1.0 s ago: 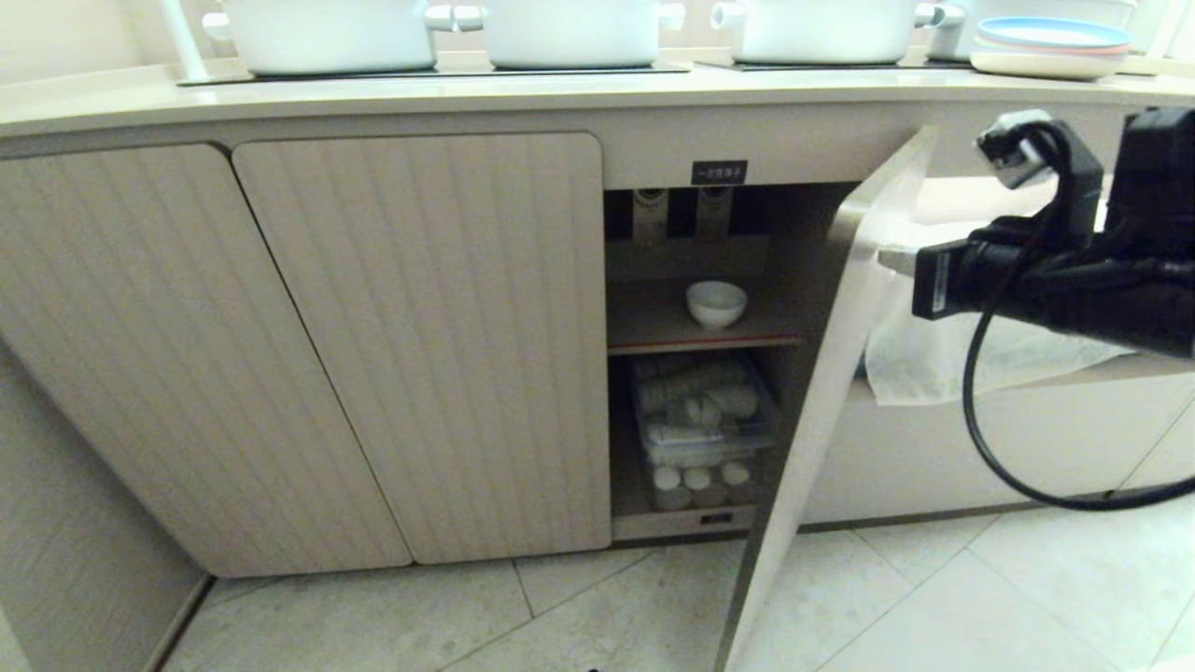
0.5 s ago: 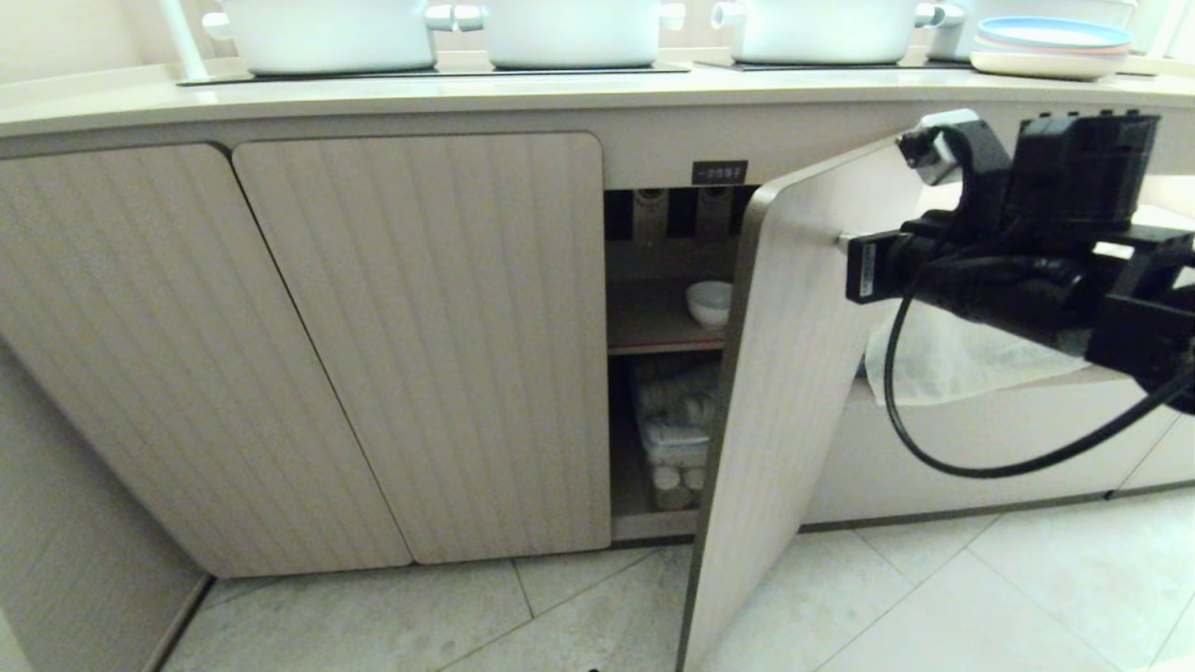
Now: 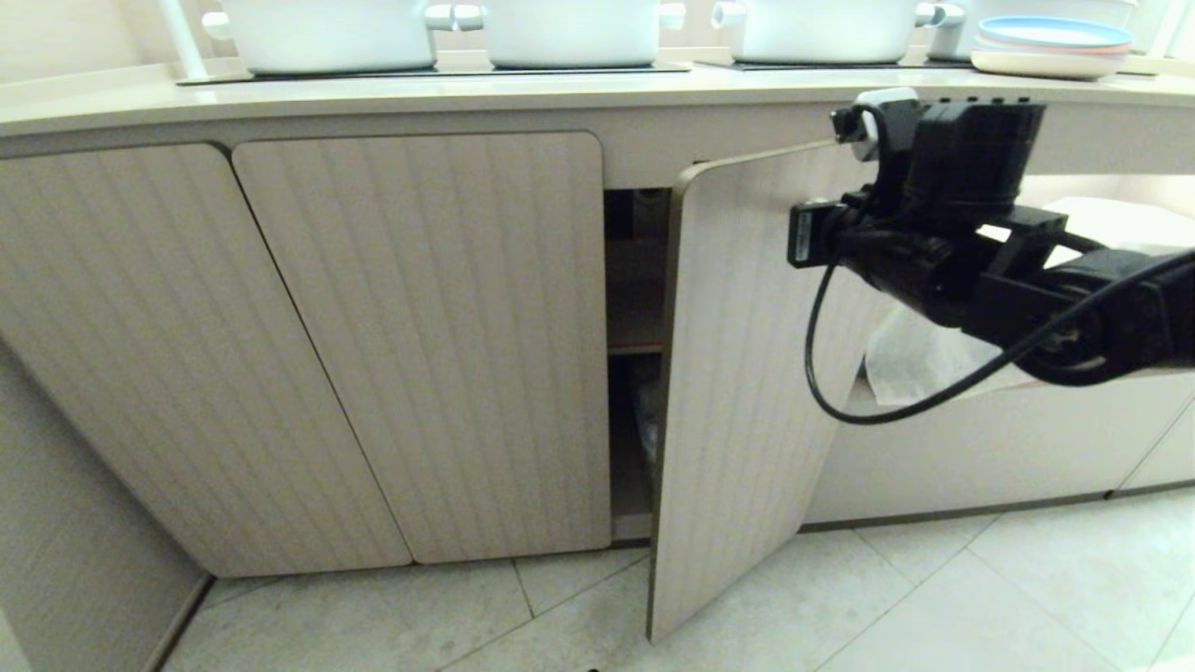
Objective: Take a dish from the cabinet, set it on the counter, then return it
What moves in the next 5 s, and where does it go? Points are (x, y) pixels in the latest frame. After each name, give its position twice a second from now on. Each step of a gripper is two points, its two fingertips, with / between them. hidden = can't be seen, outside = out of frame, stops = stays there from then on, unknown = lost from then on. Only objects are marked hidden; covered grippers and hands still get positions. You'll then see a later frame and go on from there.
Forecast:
ribbed beige cabinet door: (754, 360) (749, 351) (745, 342) (741, 334) (741, 328) stops
robot's right gripper: (807, 212)/(810, 212) (781, 198)/(785, 198) (773, 169)/(777, 169) (781, 174)/(785, 174) (833, 187)/(837, 187) (948, 204)/(953, 204) (1052, 249)/(1058, 248) (1101, 408)/(1106, 407) (1155, 518)/(1160, 517) (1193, 641)/outside outside

